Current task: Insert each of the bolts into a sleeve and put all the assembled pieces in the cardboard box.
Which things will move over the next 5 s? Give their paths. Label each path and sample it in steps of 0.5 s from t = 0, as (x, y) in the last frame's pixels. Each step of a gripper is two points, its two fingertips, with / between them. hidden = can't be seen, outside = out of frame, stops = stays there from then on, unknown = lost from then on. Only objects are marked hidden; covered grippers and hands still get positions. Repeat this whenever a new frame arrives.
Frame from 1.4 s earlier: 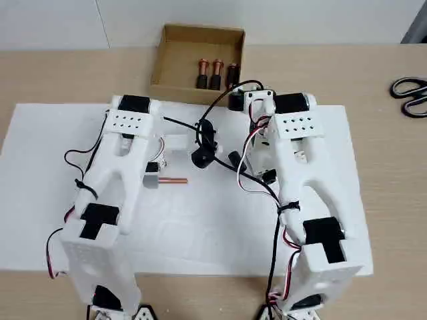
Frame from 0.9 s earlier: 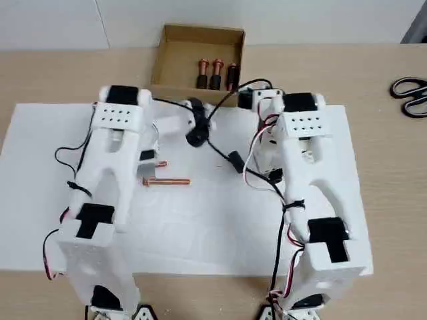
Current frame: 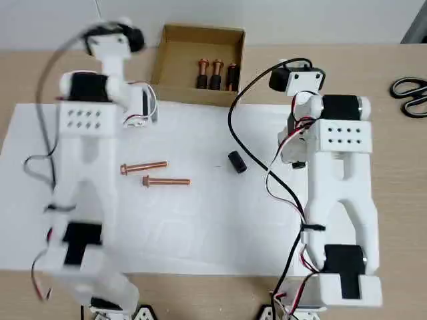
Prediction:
copper bolt: (166, 181) (166, 181) (166, 181) (166, 182) (165, 188) (164, 193) (158, 180) (168, 184) (177, 190) (177, 189) (176, 167)
copper bolt: (143, 167) hidden hidden hidden hidden (141, 175) (141, 173) hidden hidden hidden hidden
left gripper: (119, 125)/(148, 123) (131, 149)/(153, 142) (143, 174)/(158, 162) (152, 194)/(162, 178) (153, 194)/(161, 183) (154, 193)/(159, 187) (153, 177)/(160, 176) (167, 179)/(175, 181) (176, 183)/(184, 187) (177, 183)/(185, 186) (175, 158)/(183, 161)
right gripper: (291, 159)/(306, 158) (291, 160)/(306, 158) (291, 160)/(306, 158) (291, 160)/(306, 159) (291, 160)/(306, 159) (291, 160)/(306, 159) (291, 160)/(306, 159) (289, 160)/(304, 159) (287, 160)/(303, 159) (287, 160)/(302, 159) (287, 149)/(303, 147)

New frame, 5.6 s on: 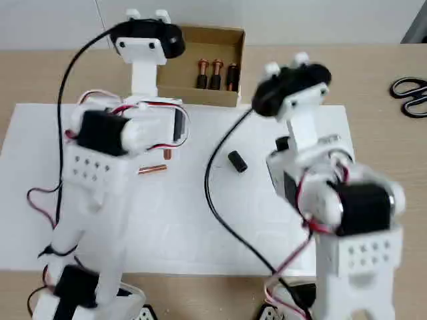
copper bolt: (167, 133) (194, 131) (221, 128) (236, 125) (234, 137) (238, 151) (240, 160) (239, 170) (243, 181) (244, 182) (278, 161)
black sleeve: (285, 147) hidden hidden hidden hidden (246, 189) (244, 191) (243, 191) (244, 191) (245, 191) (278, 171)
left gripper: (163, 123)/(173, 123) (190, 121)/(200, 122) (217, 119)/(227, 120) (232, 115)/(243, 115) (225, 124)/(238, 124) (229, 137)/(243, 137) (232, 147)/(246, 149) (230, 156)/(245, 159) (228, 162)/(244, 175) (177, 150)/(204, 153) (138, 166)/(160, 172)
right gripper: (277, 153)/(294, 147) (262, 162)/(279, 157) (248, 171)/(264, 167) (239, 177)/(256, 173) (236, 178)/(253, 175) (233, 179)/(251, 175) (232, 180)/(250, 176) (231, 180)/(249, 176) (232, 179)/(250, 176) (232, 179)/(251, 176) (264, 133)/(282, 130)

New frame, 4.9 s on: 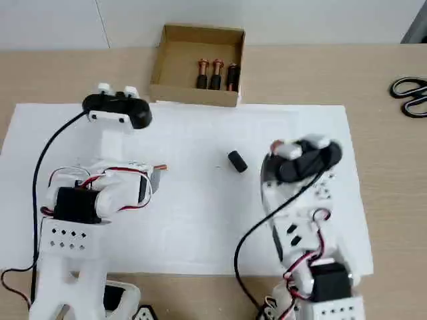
copper bolt: (278, 161) hidden hidden hidden (218, 77) (216, 78) hidden hidden (218, 78) stops
black sleeve: (278, 171) hidden hidden hidden (218, 82) (216, 82) hidden hidden (218, 81) stops
black sleeve: (238, 161) (238, 161) (238, 161) (238, 161) (238, 161) (238, 161) (238, 161) (238, 161) (237, 161) (246, 161) (252, 156)
copper bolt with black sleeve: (202, 74) (202, 74) (199, 74) stops
copper bolt with black sleeve: (216, 75) (216, 75) (212, 74) (207, 74) stops
left gripper: (138, 165)/(160, 170) (137, 173)/(160, 180) (137, 174)/(160, 182) (138, 175)/(161, 183) (138, 177)/(161, 185) (138, 177)/(161, 185) (138, 177)/(161, 185) (138, 177)/(161, 185) (138, 177)/(161, 185) (138, 177)/(161, 185) (124, 173)/(147, 175)
right gripper: (268, 157)/(286, 154) (251, 40)/(268, 35) (238, 47)/(255, 42) (224, 54)/(243, 49) (211, 61)/(231, 55) (219, 70)/(244, 66) (222, 115)/(246, 110) (225, 147)/(248, 140) (228, 165)/(244, 157) (238, 165)/(253, 158) (244, 159)/(260, 153)

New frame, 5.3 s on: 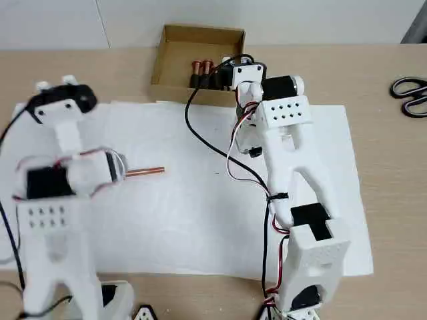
copper bolt: (141, 173) (141, 173) (141, 173) (141, 173) (141, 173) (140, 167) (139, 161) (135, 143) (132, 122) (145, 125) (161, 128)
black sleeve: (254, 148) (250, 149) (250, 149) (250, 149) (250, 149) (250, 149) (250, 149) (254, 129) (258, 105) (256, 125) (248, 146)
left gripper: (103, 167)/(125, 159) (121, 173)/(137, 146) (133, 185)/(146, 169) (119, 178)/(128, 160) (126, 181)/(135, 167) (129, 170)/(138, 160) (132, 159)/(141, 153) (129, 133)/(139, 131) (126, 106)/(137, 105) (138, 110)/(150, 109) (153, 116)/(166, 113)
right gripper: (245, 151)/(261, 145) (242, 152)/(257, 147) (242, 152)/(257, 147) (242, 152)/(257, 147) (242, 152)/(257, 147) (242, 152)/(257, 147) (242, 152)/(257, 147) (245, 133)/(261, 128) (249, 112)/(266, 107) (247, 131)/(264, 126) (240, 150)/(256, 145)

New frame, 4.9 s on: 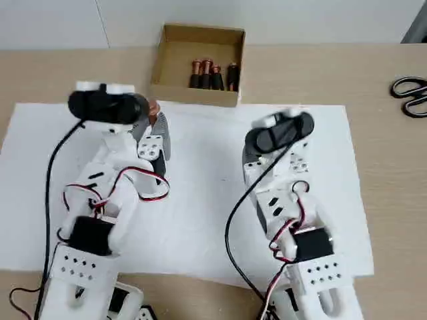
copper bolt: (155, 127) (181, 132) (187, 137) (195, 145) (197, 151) (204, 159) (207, 167) (208, 177) (221, 171) (233, 164) (241, 160)
black sleeve: (254, 141) (225, 167) (213, 178) (213, 178) (213, 181) (215, 183) (214, 183) (212, 185) (224, 179) (236, 172) (243, 168)
left gripper: (147, 114)/(161, 112) (174, 122)/(188, 117) (181, 124)/(195, 121) (189, 133)/(204, 130) (189, 138)/(204, 135) (195, 147)/(210, 145) (199, 157)/(213, 155) (198, 167)/(214, 166) (171, 170)/(194, 168) (143, 173)/(173, 170) (127, 175)/(161, 171)
right gripper: (246, 145)/(262, 141) (216, 169)/(232, 163) (202, 181)/(221, 173) (203, 181)/(221, 173) (202, 183)/(221, 175) (204, 185)/(223, 177) (204, 185)/(222, 177) (202, 187)/(221, 179) (213, 177)/(231, 169) (223, 167)/(241, 160) (226, 146)/(243, 141)

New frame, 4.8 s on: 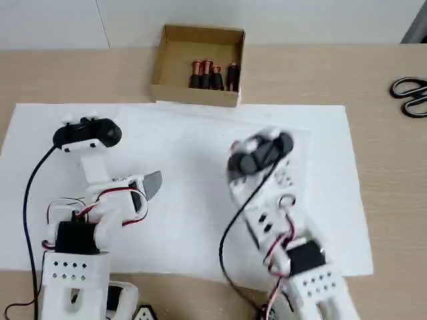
copper bolt: (241, 160) hidden hidden (205, 65) stops
black sleeve: (243, 168) hidden hidden (193, 67) stops
left gripper: (127, 175)/(161, 171) (127, 175)/(161, 171) (127, 175)/(161, 171) (127, 175)/(161, 171) (119, 165)/(158, 158) (98, 167)/(144, 162) (99, 165)/(144, 160) (110, 167)/(152, 162) (124, 180)/(161, 176) (129, 189)/(164, 188) (129, 189)/(164, 188)
right gripper: (230, 161)/(247, 155) (221, 125)/(238, 119) (212, 89)/(229, 84) (207, 54)/(233, 47) (220, 9)/(264, 8) (289, 11)/(360, 0) (301, 97)/(364, 87) (287, 171)/(337, 165) (276, 191)/(319, 188) (282, 193)/(322, 194) (282, 193)/(322, 194)

